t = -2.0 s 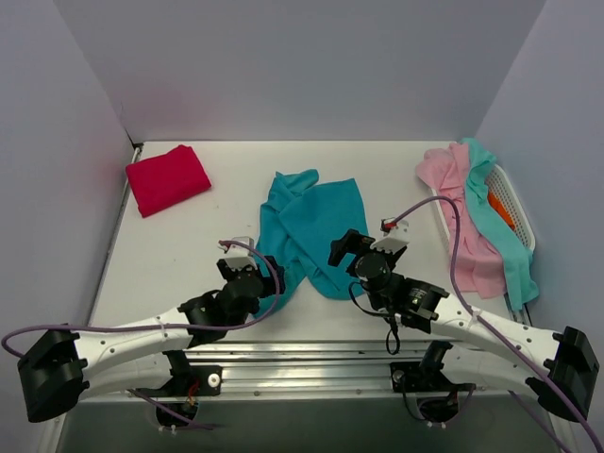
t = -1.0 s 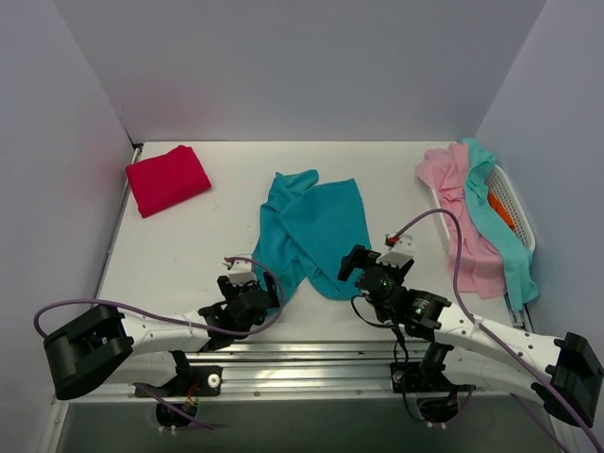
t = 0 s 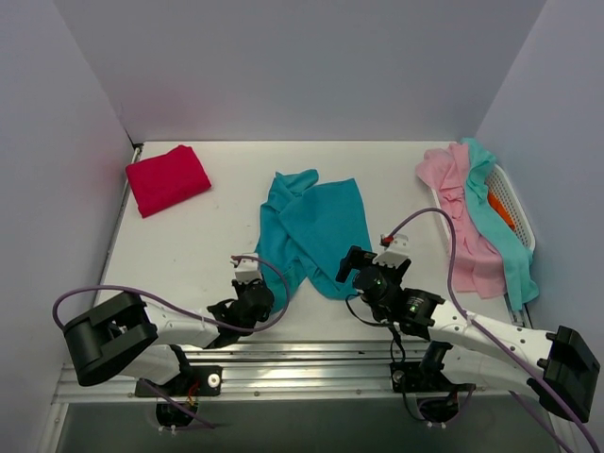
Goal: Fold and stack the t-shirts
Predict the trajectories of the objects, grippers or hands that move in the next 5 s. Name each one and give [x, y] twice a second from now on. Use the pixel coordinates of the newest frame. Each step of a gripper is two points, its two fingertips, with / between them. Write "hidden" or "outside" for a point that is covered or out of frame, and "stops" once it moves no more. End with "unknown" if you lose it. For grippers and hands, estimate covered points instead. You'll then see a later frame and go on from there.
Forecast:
left gripper: [249, 280]/[257, 279] [241, 279]/[247, 278] stops
right gripper: [343, 260]/[382, 264] [346, 256]/[378, 265] [350, 255]/[373, 267] [353, 260]/[365, 266] [349, 254]/[382, 270] [329, 247]/[361, 259] [327, 246]/[356, 258] [336, 252]/[364, 265] [338, 264]/[360, 274] [341, 276]/[352, 280] [338, 285]/[344, 287]

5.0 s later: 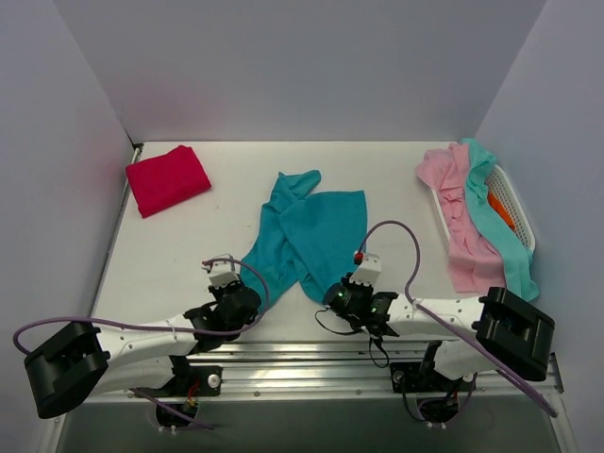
teal t-shirt: [308, 243] [313, 254] [308, 255] [296, 243] [292, 244] [309, 241] [300, 232] stops
left gripper: [237, 280]/[243, 278] [229, 270]/[236, 268] [190, 226]/[196, 225] [152, 160]/[158, 160] [184, 149]/[192, 150] [208, 137]/[228, 136] [197, 134]/[229, 131] [207, 187]/[238, 185] [219, 198]/[245, 198] [213, 186]/[235, 186] [225, 177]/[232, 177]
right gripper: [337, 286]/[343, 288] [357, 276]/[364, 277] [398, 238]/[404, 238] [433, 188]/[440, 187] [398, 179]/[406, 179] [372, 161]/[390, 162] [370, 160]/[401, 168] [381, 193]/[412, 210] [381, 197]/[412, 215] [359, 175]/[382, 184] [362, 172]/[368, 174]

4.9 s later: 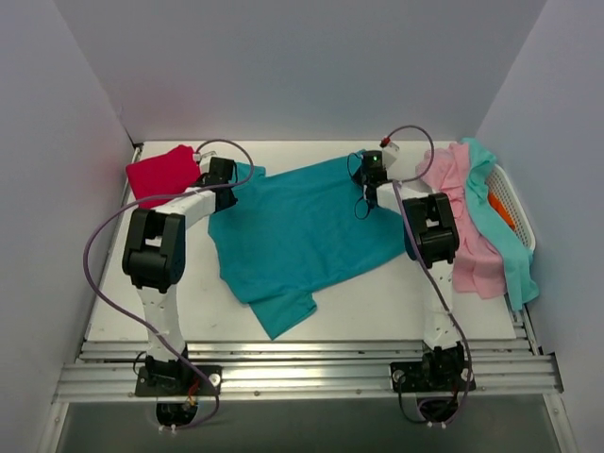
left gripper: [225, 177]/[231, 177] [228, 172]/[235, 173] [199, 150]/[228, 151] [137, 122]/[171, 108] [175, 232]/[201, 217] [179, 237]/[205, 222] [181, 237]/[207, 222] [185, 240]/[212, 226] [203, 264]/[227, 252] [222, 274]/[238, 265] [232, 272]/[239, 268]
right gripper: [360, 171]/[366, 173] [379, 184]/[386, 186] [364, 154]/[396, 177] [376, 143]/[416, 170] [379, 257]/[412, 272] [379, 261]/[410, 276] [370, 250]/[397, 261] [367, 245]/[390, 254] [383, 258]/[402, 258] [391, 262]/[407, 261] [400, 260]/[407, 261]

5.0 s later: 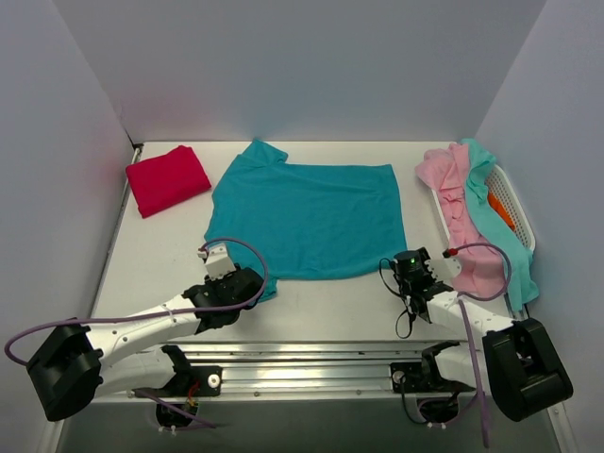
left gripper: [232, 272]/[239, 268] [233, 272]/[240, 268] [234, 272]/[241, 268] [234, 272]/[241, 268] [234, 272]/[240, 268] [233, 271]/[240, 268] [236, 275]/[242, 271] [240, 279]/[247, 275] [241, 281]/[248, 277] [234, 273]/[240, 269] [223, 250]/[229, 247]
right gripper: [400, 260]/[407, 261] [398, 258]/[405, 260] [397, 249]/[419, 254] [393, 247]/[423, 260] [387, 265]/[412, 269] [392, 267]/[409, 267] [398, 271]/[404, 273] [401, 271]/[407, 273] [402, 271]/[408, 273] [404, 268]/[410, 270] [401, 261]/[408, 262]

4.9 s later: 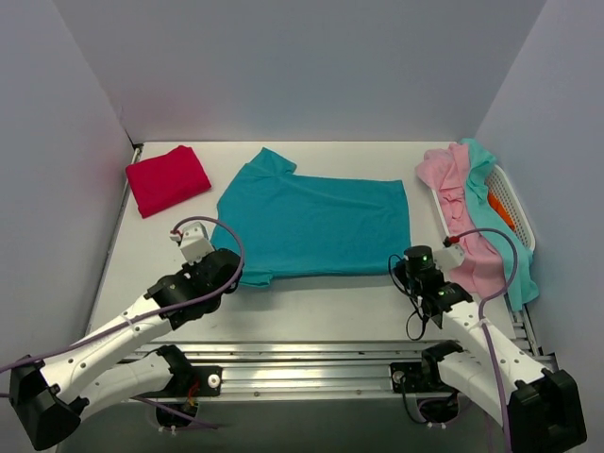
teal t-shirt: [307, 225] [305, 220] [302, 216] [301, 213] [301, 213] [301, 213] [301, 213] [301, 213] [299, 212] stops
left gripper: [223, 254]/[229, 251] [222, 230]/[228, 228] [225, 199]/[232, 197] [194, 154]/[220, 147] [178, 182]/[206, 171] [186, 197]/[212, 189] stops
right gripper: [403, 263]/[410, 265] [393, 247]/[399, 249] [385, 230]/[392, 232] [391, 182]/[418, 184] [384, 208]/[412, 212] [375, 218]/[399, 218] [379, 224]/[395, 224] [381, 230]/[390, 230] [381, 231]/[388, 232] [382, 228]/[388, 229] [383, 225]/[390, 226]

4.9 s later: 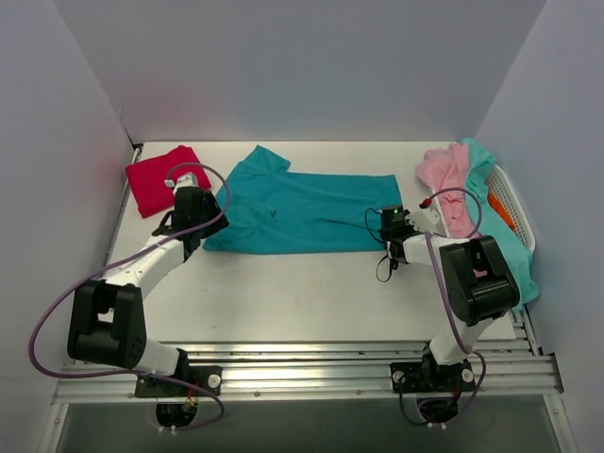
teal t-shirt: [297, 210] [296, 208] [295, 208] [296, 206] [298, 204] [300, 204] [301, 204] [301, 204] [301, 204] [303, 205] [316, 214]
left gripper: [187, 200]/[211, 192] [188, 200]/[213, 192] [189, 200]/[214, 192] [190, 201]/[215, 192] [191, 201]/[215, 193] [193, 202]/[217, 193] [196, 204]/[221, 195] [200, 219]/[224, 210] stops
right gripper: [383, 226]/[390, 226] [383, 224]/[390, 225] [384, 221]/[390, 222] [383, 208]/[389, 209] [382, 194]/[389, 195] [389, 185]/[404, 188] [398, 182]/[423, 186] [405, 212]/[431, 209] [396, 210]/[419, 207] [395, 214]/[412, 214] [406, 221]/[433, 224]

